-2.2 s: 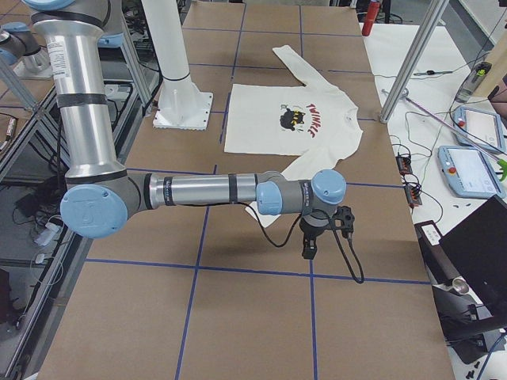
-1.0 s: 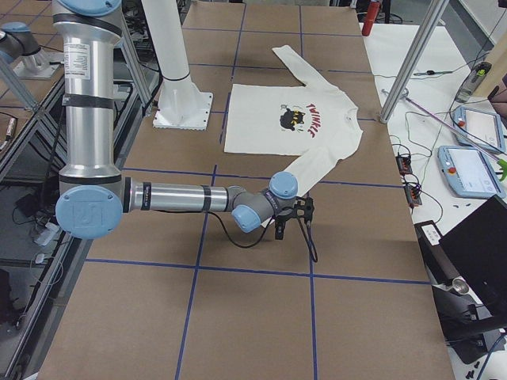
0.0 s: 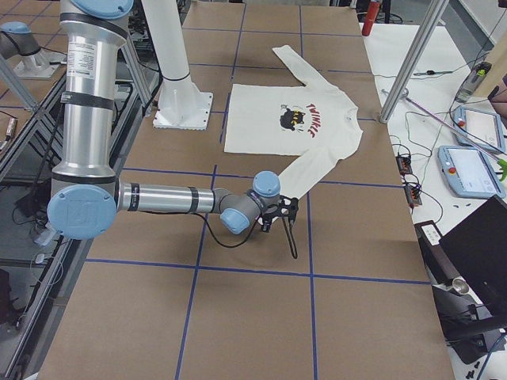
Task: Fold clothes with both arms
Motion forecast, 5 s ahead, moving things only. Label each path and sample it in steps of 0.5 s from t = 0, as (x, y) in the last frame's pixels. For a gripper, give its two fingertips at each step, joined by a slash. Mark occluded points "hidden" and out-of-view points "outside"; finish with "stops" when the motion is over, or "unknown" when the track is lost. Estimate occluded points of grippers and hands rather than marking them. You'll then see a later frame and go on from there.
robot's right gripper: (270, 216)/(268, 229) (269, 217)/(267, 229) (268, 217)/(266, 229) (267, 219)/(265, 230) (266, 225)/(266, 225) (272, 206)/(272, 206) (296, 156)/(296, 156) (312, 117)/(312, 117) (313, 98)/(313, 98) (306, 88)/(306, 88) (304, 81)/(304, 81)

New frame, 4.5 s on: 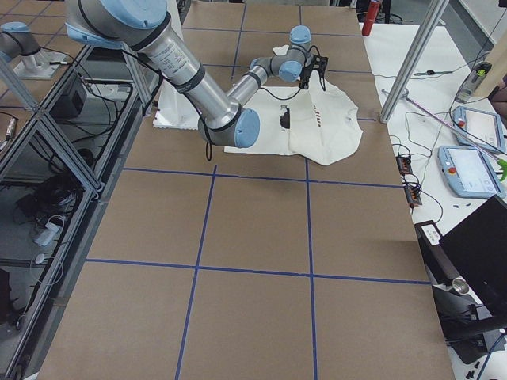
robot's left gripper: outside outside outside outside outside outside/(290, 4) (291, 22)/(289, 28) (287, 37)/(285, 42) (286, 44)/(284, 49) stops
robot's right gripper: (306, 88)/(306, 89) (304, 81)/(304, 81) (300, 80)/(300, 81) (302, 79)/(302, 79) (303, 75)/(303, 76) (315, 71)/(311, 82) (336, 97)/(329, 113) (337, 124)/(332, 141) (336, 130)/(331, 148) stops

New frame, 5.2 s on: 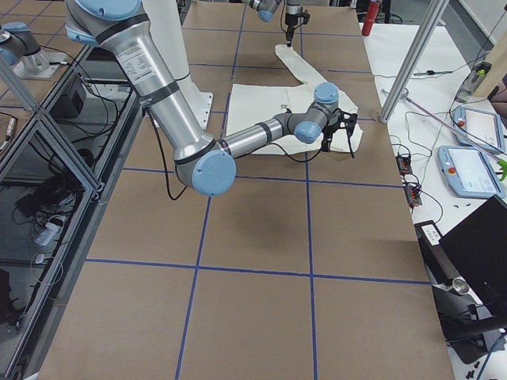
robot's left gripper: (289, 48)/(289, 48) (307, 52)/(307, 52) (317, 72)/(317, 73) (308, 116)/(308, 116) (306, 130)/(306, 130) (307, 125)/(308, 127) (321, 95)/(322, 97) (325, 83)/(325, 85) (323, 81)/(323, 83) stops
robot's right gripper: (333, 133)/(328, 151) (325, 151)/(322, 169) (321, 170)/(320, 189) (317, 173)/(316, 194) (316, 172)/(316, 193) (314, 165)/(313, 185) (291, 137)/(286, 156) (252, 126)/(243, 139) (233, 140)/(223, 152) (230, 145)/(223, 154) (226, 150)/(225, 150)

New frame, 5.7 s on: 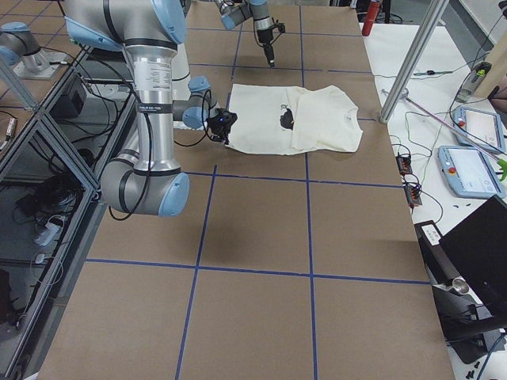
white long-sleeve shirt: (292, 120) (292, 120) (292, 120) (292, 120) (292, 119) (290, 118) (287, 116) (291, 115) (301, 116) (310, 117) (311, 117)
robot's left gripper: (270, 65)/(272, 68) (238, 77)/(241, 81) (234, 84)/(236, 88) (234, 86)/(236, 88) (235, 86)/(236, 86) (232, 75)/(232, 75) (229, 62)/(229, 62) (270, 70)/(270, 70) (310, 74)/(310, 74) (323, 76)/(323, 77) (326, 80)/(326, 80)
robot's right gripper: (228, 144)/(228, 144) (228, 143)/(228, 143) (228, 143)/(228, 143) (228, 143)/(228, 143) (228, 143)/(228, 143) (225, 134)/(225, 134) (217, 119)/(217, 119) (260, 119)/(259, 120) (310, 134)/(310, 135) (333, 143)/(333, 144) (339, 142)/(338, 142)

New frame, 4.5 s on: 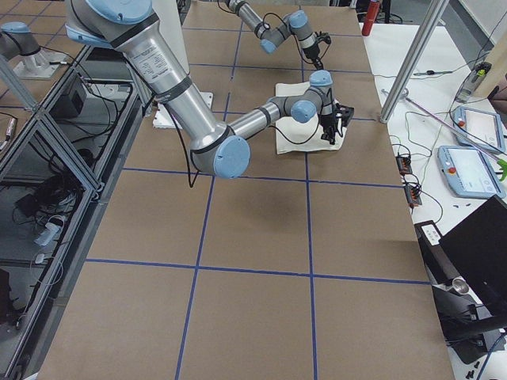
robot's right gripper: (333, 143)/(333, 143) (339, 142)/(338, 142) (339, 141)/(338, 142) (339, 138)/(339, 138) (336, 141)/(336, 141) (336, 139)/(334, 143) (324, 128)/(317, 139) (295, 134)/(287, 146) (293, 142)/(287, 152) (293, 148)/(290, 152) (293, 145)/(293, 145)

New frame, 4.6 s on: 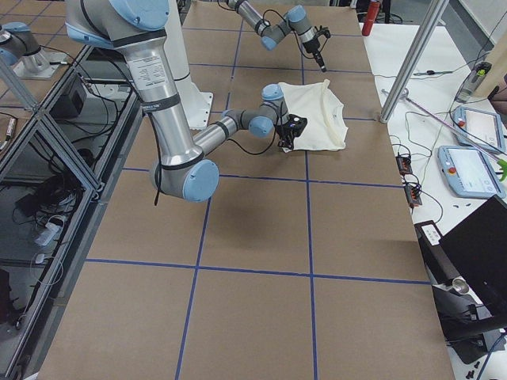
white long-sleeve shirt: (311, 116) (311, 116) (311, 117) (306, 119) (286, 125) (267, 129) (250, 133) stops
robot's left gripper: (324, 70)/(325, 72) (324, 70)/(325, 72) (324, 70)/(325, 72) (324, 70)/(325, 72) (324, 70)/(325, 72) (315, 69)/(316, 71) (295, 75)/(297, 76) (279, 85)/(283, 86) (271, 92)/(274, 94) (266, 95)/(269, 98) (266, 97)/(268, 99)
robot's right gripper: (292, 148)/(291, 149) (293, 143)/(293, 143) (293, 140)/(293, 141) (275, 136)/(275, 136) (239, 127)/(238, 127) (203, 128)/(203, 128) (194, 131)/(190, 139) (219, 118)/(211, 134) (239, 113)/(230, 129) stops

